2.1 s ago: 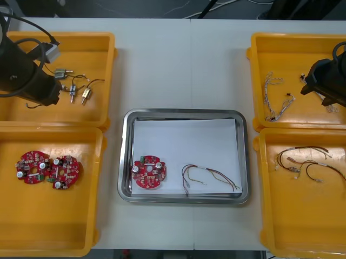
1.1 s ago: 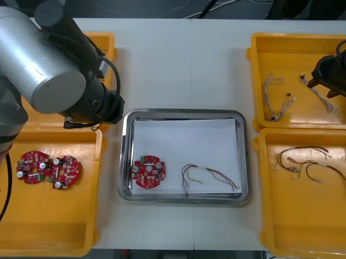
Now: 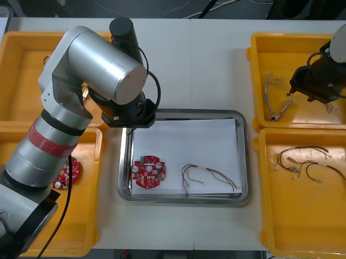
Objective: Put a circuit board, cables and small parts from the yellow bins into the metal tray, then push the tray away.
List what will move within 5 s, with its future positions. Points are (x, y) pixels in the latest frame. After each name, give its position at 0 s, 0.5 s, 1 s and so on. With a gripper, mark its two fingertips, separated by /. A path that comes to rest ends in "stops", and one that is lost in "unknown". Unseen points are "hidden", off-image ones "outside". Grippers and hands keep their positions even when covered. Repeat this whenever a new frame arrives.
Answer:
small metal solenoid with black wire: (136, 121) (139, 123) (141, 122) hidden hidden hidden (141, 135) stops
grey twisted cable: (282, 109) (282, 109) (282, 109) (282, 108) (283, 105) (287, 98) (300, 88) (308, 80) (299, 85) stops
robot's left gripper: (139, 125)/(134, 125) (142, 129)/(137, 129) (144, 127)/(139, 127) (141, 133)/(136, 133) (139, 136)/(134, 136) (142, 137)/(137, 136) (146, 137)/(141, 136) (149, 138)/(136, 136) (150, 139)/(134, 137) (155, 134)/(137, 132) (119, 100)/(101, 100)
robot's right gripper: (291, 92)/(307, 100) (279, 98)/(294, 105) (280, 103)/(295, 109) (286, 105)/(286, 105) (286, 98)/(286, 98) (291, 90)/(291, 90) (304, 75)/(304, 75) (314, 67)/(314, 67) (303, 72)/(321, 76) (300, 86)/(317, 90) (305, 84)/(322, 88)

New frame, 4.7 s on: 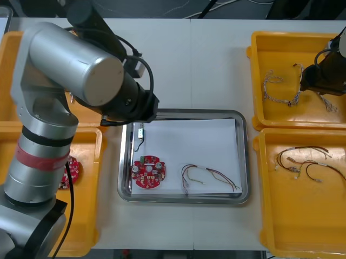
grey twisted cable: (298, 86) (298, 86) (298, 86) (298, 86) (299, 87) (307, 81) (316, 74) (318, 69) (297, 70) (276, 71) (248, 87)
robot's left gripper: (152, 116)/(134, 115) (100, 92)/(81, 93) (59, 92)/(39, 95) (41, 83)/(20, 86) (42, 76)/(21, 79) (43, 72)/(23, 76) (43, 65)/(24, 70) (45, 69)/(31, 80) (46, 77)/(33, 88) (53, 73)/(41, 85) (51, 76)/(41, 89)
robot's right gripper: (302, 89)/(319, 93) (304, 82)/(320, 86) (296, 88)/(312, 92) (291, 89)/(307, 93) (299, 90)/(299, 90) (299, 87)/(300, 87) (309, 72)/(310, 72) (328, 66)/(328, 66) (333, 58)/(333, 58) (297, 63)/(298, 63) (247, 88)/(247, 88)

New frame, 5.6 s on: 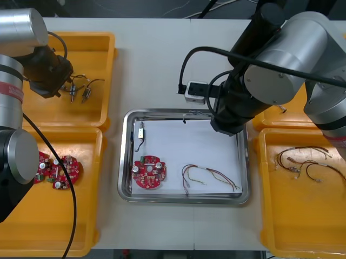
small metal solenoid with black wire: (63, 87) (63, 87) (63, 87) (63, 87) (63, 87) (62, 88) (59, 88) (54, 87) (60, 72) (87, 80) (123, 113)
grey twisted cable: (210, 118) (207, 128) (206, 135) (206, 139) stops
robot's left gripper: (69, 82)/(59, 94) (68, 82)/(58, 95) (67, 83)/(57, 95) (68, 82)/(58, 94) (67, 80)/(58, 92) (67, 86)/(57, 98) (63, 91)/(61, 94) (58, 88)/(55, 92) (55, 66)/(50, 70) (93, 78)/(88, 80) (131, 115)/(126, 115)
robot's right gripper: (216, 120)/(216, 119) (208, 129)/(208, 129) (207, 137)/(208, 136) (208, 145)/(208, 134) (212, 150)/(213, 134) (217, 138)/(219, 121) (226, 119)/(235, 105) (241, 92)/(257, 85) (273, 79)/(292, 79) (314, 87)/(334, 90) (333, 105)/outside

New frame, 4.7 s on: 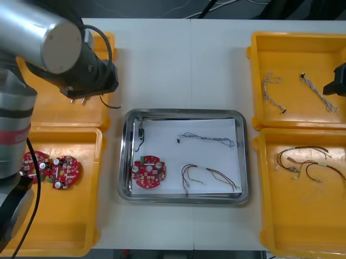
small metal solenoid with black wire: (102, 90) (137, 128) (145, 129) (150, 132) (151, 135) stops
robot's left gripper: (108, 92)/(102, 93) (140, 126)/(135, 126) (149, 128)/(144, 129) (151, 129)/(146, 130) (154, 135)/(149, 135) (154, 135)/(149, 136) (154, 137)/(150, 137) (161, 137)/(144, 138) (157, 135)/(140, 136) (148, 110)/(129, 114) (103, 86)/(83, 85)
robot's right gripper: (325, 93)/outside (337, 117)/outside (341, 126)/outside stops

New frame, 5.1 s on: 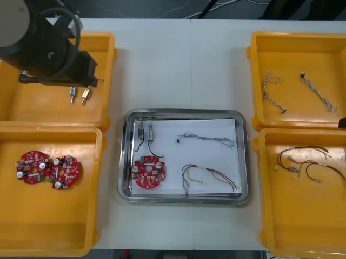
metal tray lined with white paper: (183, 156) (183, 156) (183, 156) (183, 156) (183, 156) (183, 156) (183, 156) (183, 156) (183, 156) (183, 156) (184, 149)
round red circuit board: (149, 172) (149, 172) (149, 172) (149, 172) (149, 172) (149, 172) (149, 172) (149, 172) (149, 172) (149, 172) (150, 165)
robot's left gripper: (95, 85)/(75, 84) (55, 103)/(35, 103) (46, 108)/(25, 108) stops
robot's right gripper: (340, 126)/outside (339, 125)/outside (328, 122)/outside (283, 146)/(302, 142) (249, 168)/(264, 156) (229, 180)/(236, 162) (201, 195)/(205, 175) (194, 207)/(195, 187) (187, 209)/(188, 190) (185, 208)/(186, 192) (186, 196)/(186, 189)

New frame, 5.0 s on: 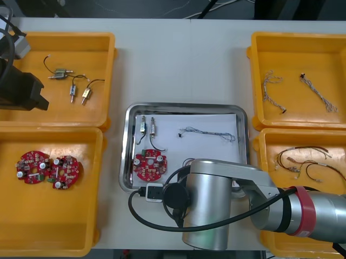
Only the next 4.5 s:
small metal solenoid with black wire: (142, 129) (139, 121) (139, 112) (141, 98) (144, 83) (146, 70) (148, 58) (148, 48) (147, 41) (146, 38)
small metal solenoid with black wire: (154, 132) (150, 124) (150, 114) (152, 101) (155, 87) (157, 74) (159, 62) (159, 52) (157, 44) (157, 41)
grey twisted cable: (207, 134) (203, 125) (202, 115) (203, 102) (205, 89) (205, 76) (206, 65) (205, 54) (204, 46) (203, 43)
metal tray lined with white paper: (184, 149) (182, 140) (181, 130) (182, 115) (185, 100) (186, 86) (187, 74) (186, 62) (184, 54) (184, 51)
round red circuit board: (150, 165) (146, 156) (146, 146) (148, 131) (150, 114) (152, 101) (154, 88) (154, 77) (154, 69) (154, 66)
red, black and yellow wire harness: (208, 172) (204, 162) (204, 151) (204, 137) (206, 121) (206, 107) (207, 94) hidden hidden hidden
robot's right gripper: (186, 196)/(186, 189) (182, 185)/(182, 179) (182, 173)/(182, 168) (183, 159)/(183, 155) (183, 139)/(183, 135) (183, 124)/(184, 120) (183, 111)/(184, 107) (185, 98)/(186, 94) (185, 88)/(185, 84) (183, 84)/(184, 80)

